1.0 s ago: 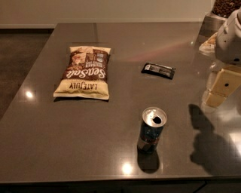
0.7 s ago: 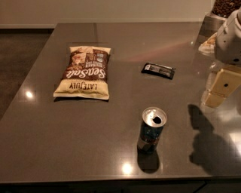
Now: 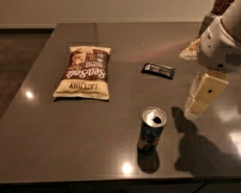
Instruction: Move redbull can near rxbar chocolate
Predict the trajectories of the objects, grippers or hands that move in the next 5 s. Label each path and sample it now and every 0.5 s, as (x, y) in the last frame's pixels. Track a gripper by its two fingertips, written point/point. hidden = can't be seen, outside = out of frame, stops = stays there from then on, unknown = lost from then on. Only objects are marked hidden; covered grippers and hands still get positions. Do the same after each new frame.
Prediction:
blue and silver Red Bull can: (151, 130) (151, 130) (151, 130) (151, 130) (151, 130) (151, 130) (151, 127) (151, 117) (155, 99) (159, 84) (162, 74)
robot gripper: (181, 56)/(189, 116) (158, 65)/(169, 127) (146, 73)/(162, 137) (140, 81)/(159, 144) (141, 86)/(159, 145) (141, 91)/(160, 146) (144, 97)/(157, 137) (148, 95)/(154, 121) (153, 78)/(157, 101) (158, 66)/(160, 85) (161, 59)/(161, 74)

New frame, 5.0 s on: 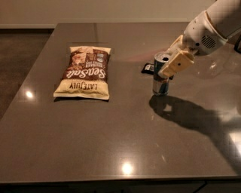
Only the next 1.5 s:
blue and silver Red Bull can: (162, 74) (162, 69) stops
robot gripper: (161, 59)/(161, 74) (162, 56)/(161, 69) (162, 54)/(161, 67) (162, 56)/(161, 67)

